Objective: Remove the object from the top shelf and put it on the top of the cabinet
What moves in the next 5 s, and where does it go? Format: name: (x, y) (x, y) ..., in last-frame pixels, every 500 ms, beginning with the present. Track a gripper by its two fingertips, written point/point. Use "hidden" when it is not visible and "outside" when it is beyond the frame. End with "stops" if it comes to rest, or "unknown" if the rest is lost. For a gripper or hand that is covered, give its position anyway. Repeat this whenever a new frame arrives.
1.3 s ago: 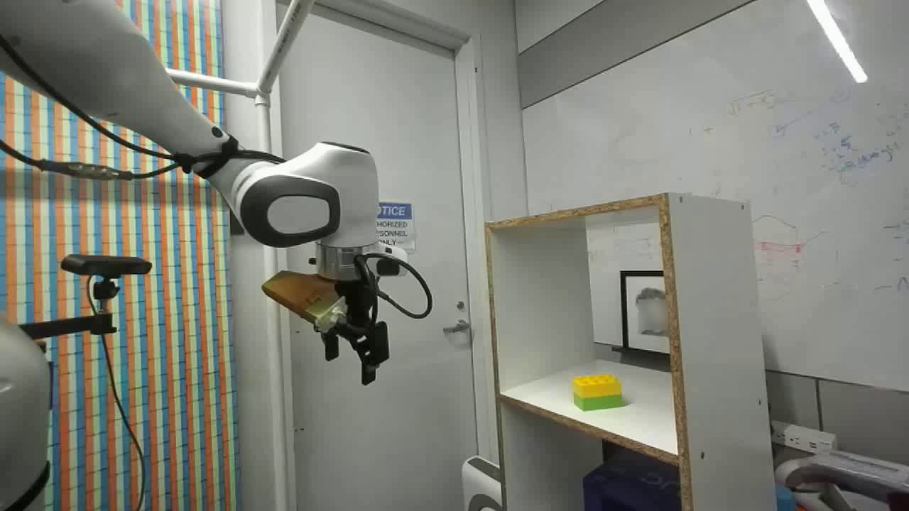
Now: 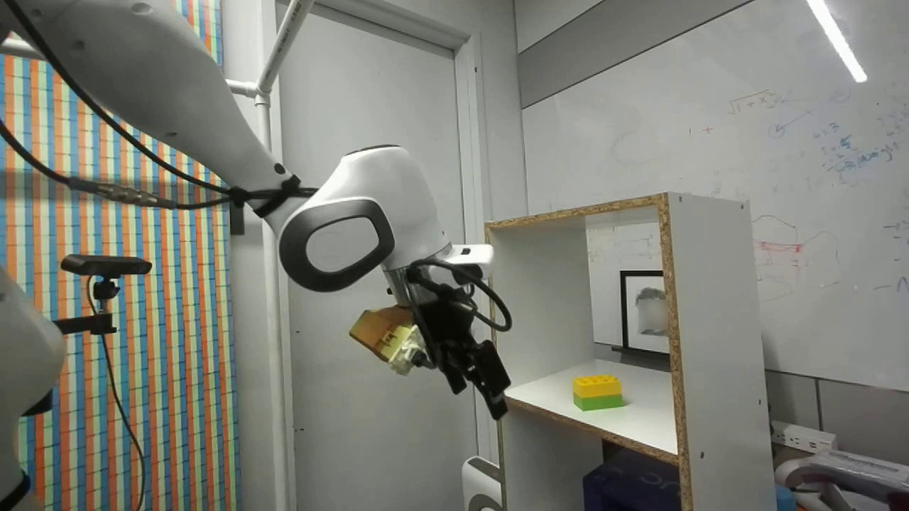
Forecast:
yellow and green toy brick stack: (598, 392) (598, 392) (606, 389) (604, 387) (594, 385) (531, 385) (488, 358) (505, 231) (559, 204) (604, 185) (609, 199)
gripper: (500, 413)/(462, 391) (579, 414)/(540, 389) (616, 406)/(580, 379) (618, 393)/(585, 367) (601, 395)/(586, 381) (533, 398)/(523, 386) (489, 377)/(478, 366) (511, 238)/(497, 235) (568, 171)/(553, 171) (617, 198)/(602, 196) (610, 205)/(578, 200)

